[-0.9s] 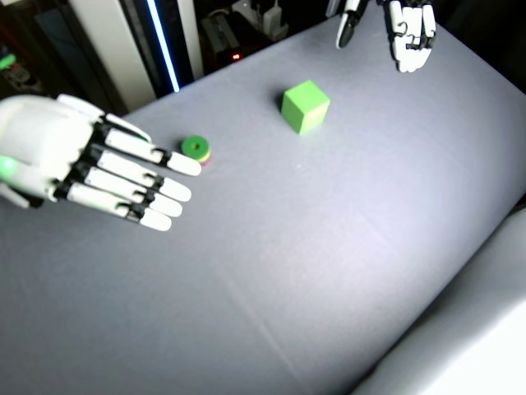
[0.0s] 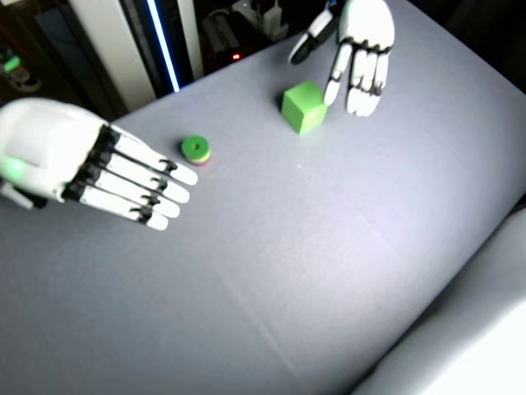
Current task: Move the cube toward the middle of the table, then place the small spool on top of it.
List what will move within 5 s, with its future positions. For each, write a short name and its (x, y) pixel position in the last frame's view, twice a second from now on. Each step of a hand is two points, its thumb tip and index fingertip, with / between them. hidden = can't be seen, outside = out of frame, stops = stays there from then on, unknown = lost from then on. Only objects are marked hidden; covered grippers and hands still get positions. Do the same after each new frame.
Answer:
green cube: (306, 106) (306, 106) (316, 110) (316, 131) (317, 151) (318, 166) stops
left robot hand: (146, 149)/(196, 180) (145, 150)/(194, 181) (144, 151)/(192, 182) (147, 150)/(195, 181) (151, 150)/(199, 180) (154, 150)/(201, 179) (161, 145)/(207, 167) (174, 136)/(218, 142) (181, 137)/(225, 135) (183, 141)/(223, 141) (185, 144)/(217, 146)
right robot hand: (293, 62)/(328, 103) (279, 81)/(304, 128) (311, 93)/(315, 128) (311, 113)/(316, 151) (311, 133)/(317, 174) (309, 147)/(319, 192) (314, 132)/(332, 173) (327, 83)/(356, 110) (330, 49)/(373, 68) (335, 44)/(378, 57) (336, 43)/(378, 56)

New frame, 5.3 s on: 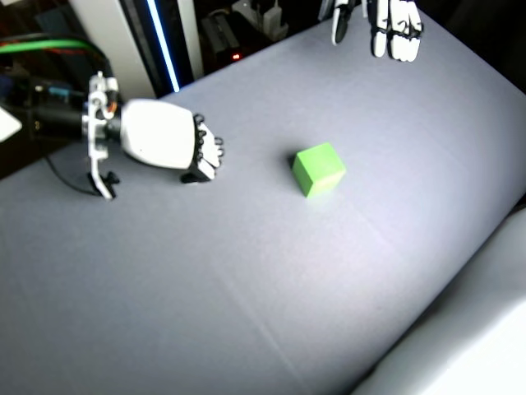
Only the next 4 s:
left robot hand: (186, 146)/(210, 150) (196, 148)/(221, 152) (265, 144)/(293, 146) (285, 148)/(312, 150) (305, 152)/(331, 154) (316, 154)/(345, 156) (316, 145)/(363, 140) (290, 112)/(366, 93) (249, 78)/(338, 58)
right robot hand: (336, 43)/(378, 56) (334, 42)/(377, 56) (336, 43)/(376, 58) (335, 44)/(373, 60) (333, 45)/(371, 62) (332, 45)/(370, 63) (333, 45)/(371, 63) (342, 39)/(390, 47) (353, 29)/(417, 25)

